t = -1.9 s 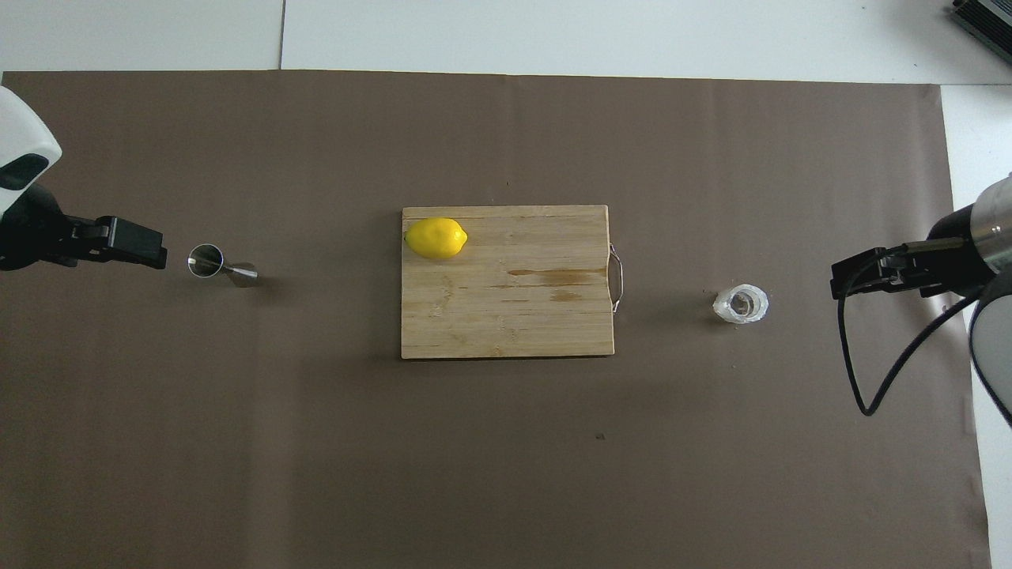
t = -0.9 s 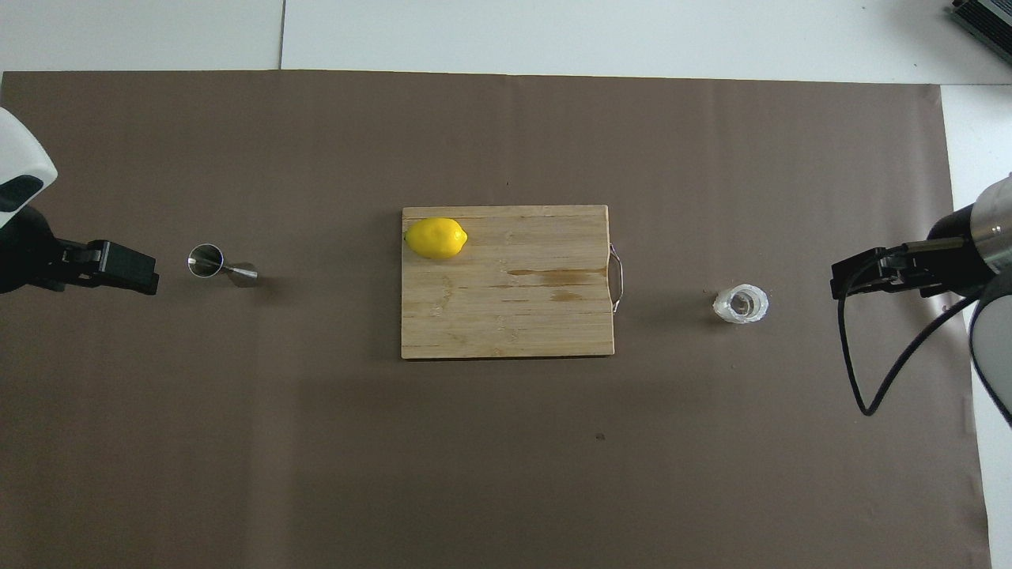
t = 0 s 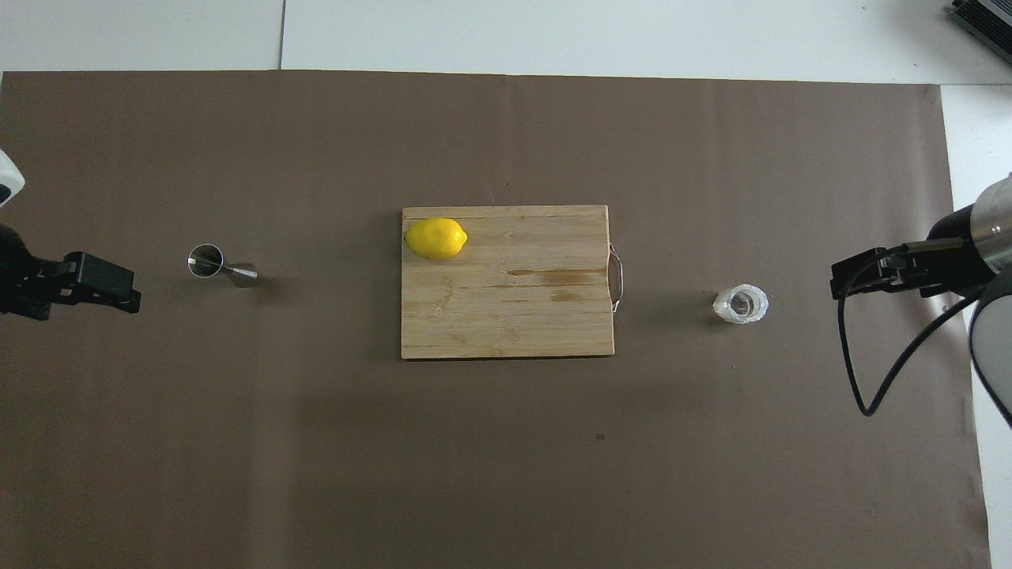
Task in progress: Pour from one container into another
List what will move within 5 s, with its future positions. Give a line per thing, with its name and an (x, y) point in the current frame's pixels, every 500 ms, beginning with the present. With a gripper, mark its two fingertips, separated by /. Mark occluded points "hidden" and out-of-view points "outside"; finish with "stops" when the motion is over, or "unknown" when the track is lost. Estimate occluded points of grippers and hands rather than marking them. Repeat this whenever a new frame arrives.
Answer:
robot's left gripper: (143, 290)/(62, 317) (159, 245)/(111, 302) (170, 219)/(163, 286) (174, 225)/(194, 282) (177, 234)/(205, 283) (195, 233)/(223, 282) (194, 233)/(223, 281) (197, 235)/(223, 281) (205, 241)/(224, 274) stops

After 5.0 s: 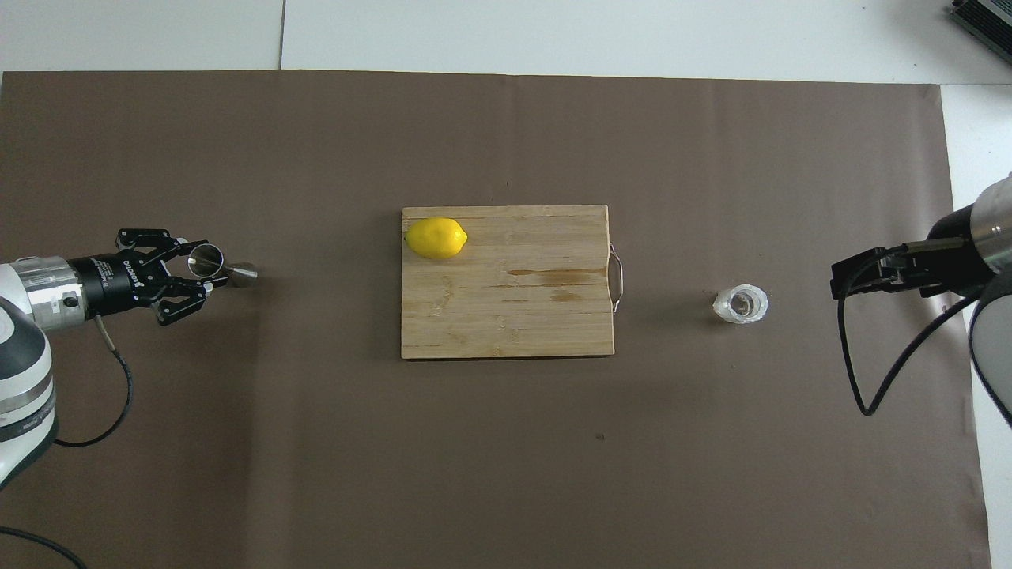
steel jigger: (220, 266) (220, 264) (220, 264) (218, 244) (371, 234) (474, 247) (532, 260) (545, 269) (558, 281) stops
robot's left gripper: (201, 244)/(221, 276) (206, 248)/(220, 271) (206, 246)/(220, 269) (229, 210)/(242, 238) (374, 215)/(384, 246) (480, 229)/(495, 258) (533, 245)/(549, 272) (541, 257)/(558, 282) (553, 265)/(569, 290) (546, 259)/(575, 301) (551, 242)/(587, 295)

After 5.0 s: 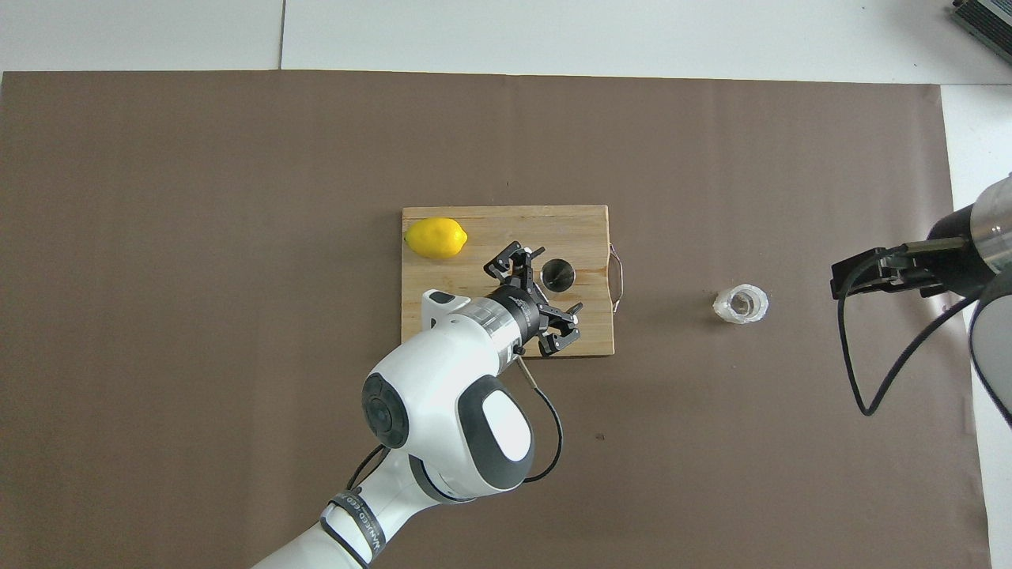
robot's left gripper: (552, 241)/(588, 295) (531, 213)/(559, 275) (465, 172)/(467, 244) (416, 167)/(383, 227) (349, 208)/(283, 224) (236, 225)/(163, 220) (133, 246)/(50, 241) (101, 247)/(9, 242) (135, 260)/(46, 257) (126, 263)/(35, 265) (124, 273)/(33, 275)
robot's right gripper: (922, 288)/(843, 288) (922, 288)/(843, 288) (922, 288)/(843, 288) (922, 288)/(843, 288) (925, 286)/(846, 285) (918, 275)/(840, 281) (903, 255)/(832, 277) (865, 250)/(806, 286) (815, 251)/(781, 305) (782, 252)/(770, 309) (779, 253)/(777, 309)

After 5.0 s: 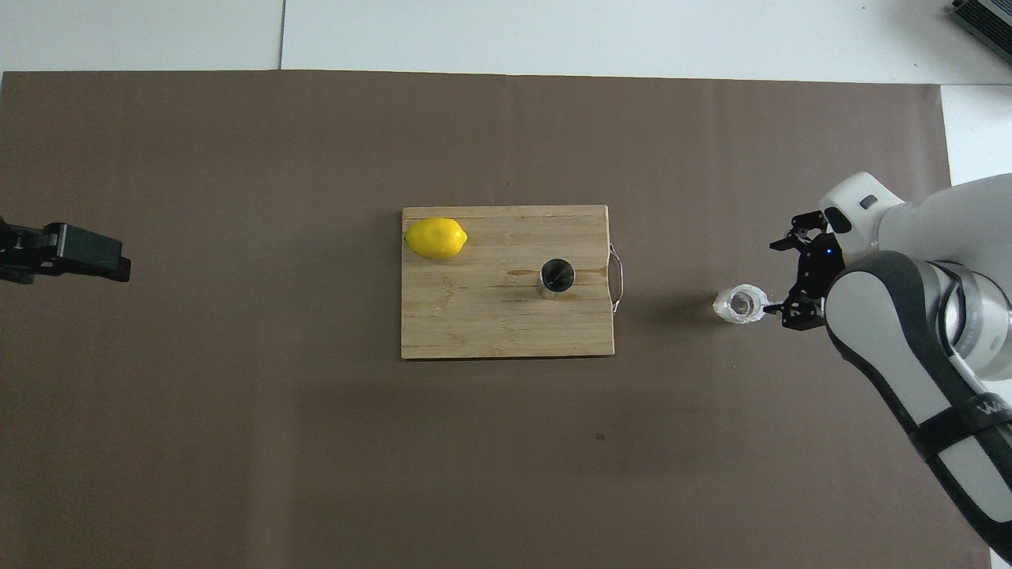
small clear glass: (740, 303) (740, 303) (740, 303) (740, 303) (740, 303) (740, 303) (740, 303) (738, 306) (713, 296) (676, 273) (663, 264)
robot's right gripper: (778, 252)/(775, 309) (779, 263)/(781, 319) (775, 265)/(779, 320) (762, 274)/(769, 329) (747, 281)/(753, 336) (734, 286)/(740, 339) (730, 286)/(734, 338) (723, 299)/(725, 326) (709, 285)/(710, 314) (672, 263)/(671, 293) (651, 242)/(646, 273)

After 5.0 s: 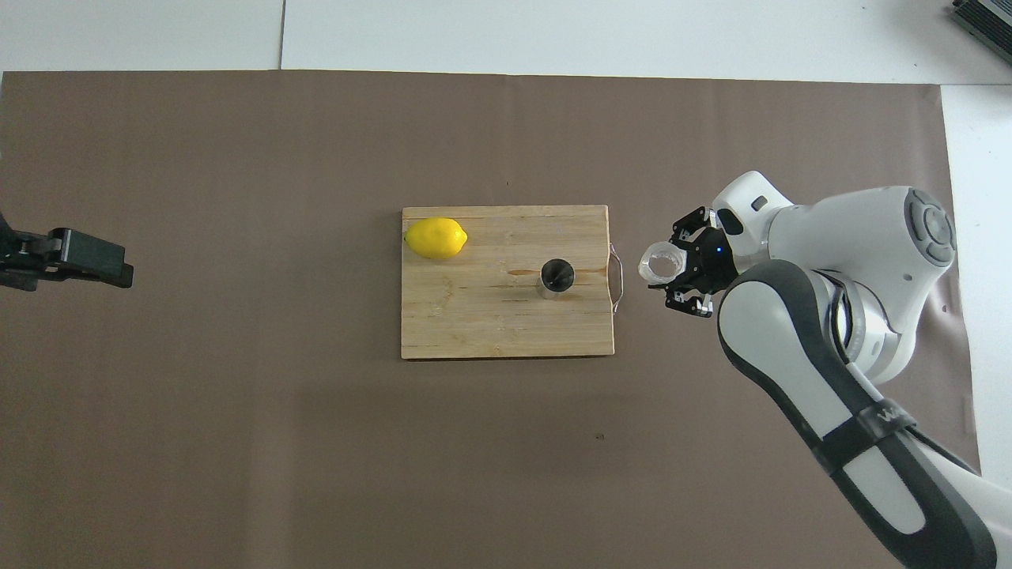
small clear glass: (663, 264) (620, 253) (588, 248) hidden hidden (593, 245) (592, 245) (592, 246) (594, 246) (599, 244) hidden
robot's right gripper: (649, 242)/(644, 273) (620, 231)/(614, 263) (601, 228)/(598, 261) (593, 230)/(595, 263) (597, 227)/(603, 258) (598, 224)/(608, 254) (586, 231)/(599, 260) (587, 228)/(602, 257) (591, 226)/(605, 255) (595, 223)/(609, 254) (607, 224)/(617, 257)

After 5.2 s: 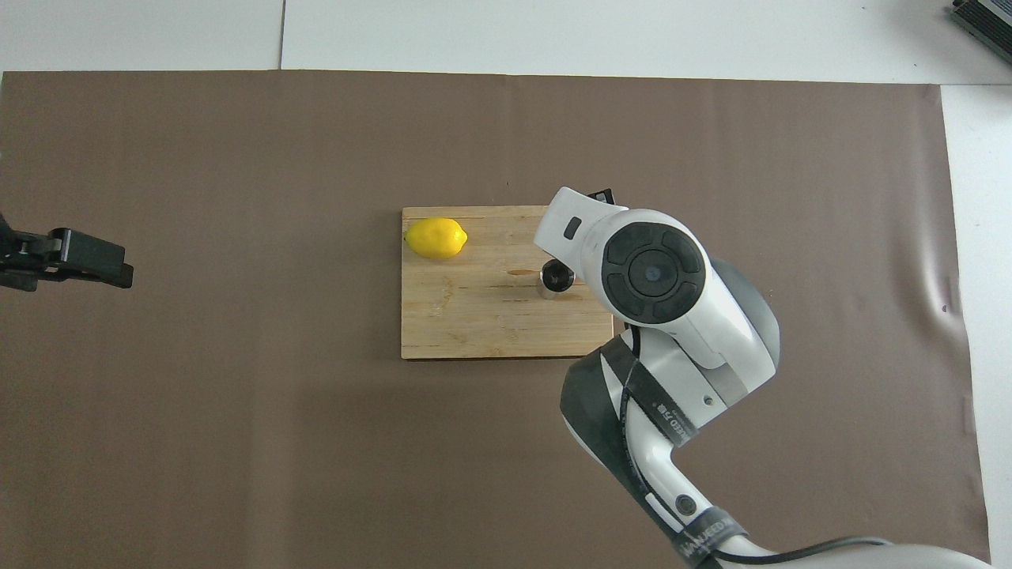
small clear glass: hidden hidden (679, 268) (710, 299) (741, 317) (763, 319) (757, 315) (744, 311) stops
robot's right gripper: (611, 226)/(620, 258) (655, 229)/(658, 262) (684, 266)/(685, 296) (701, 297)/(703, 326) (729, 310)/(734, 338) (751, 311)/(756, 338) (733, 304)/(738, 331) (728, 293)/(738, 341) (743, 268)/(749, 324) (816, 221)/(794, 281) (829, 211)/(773, 251)

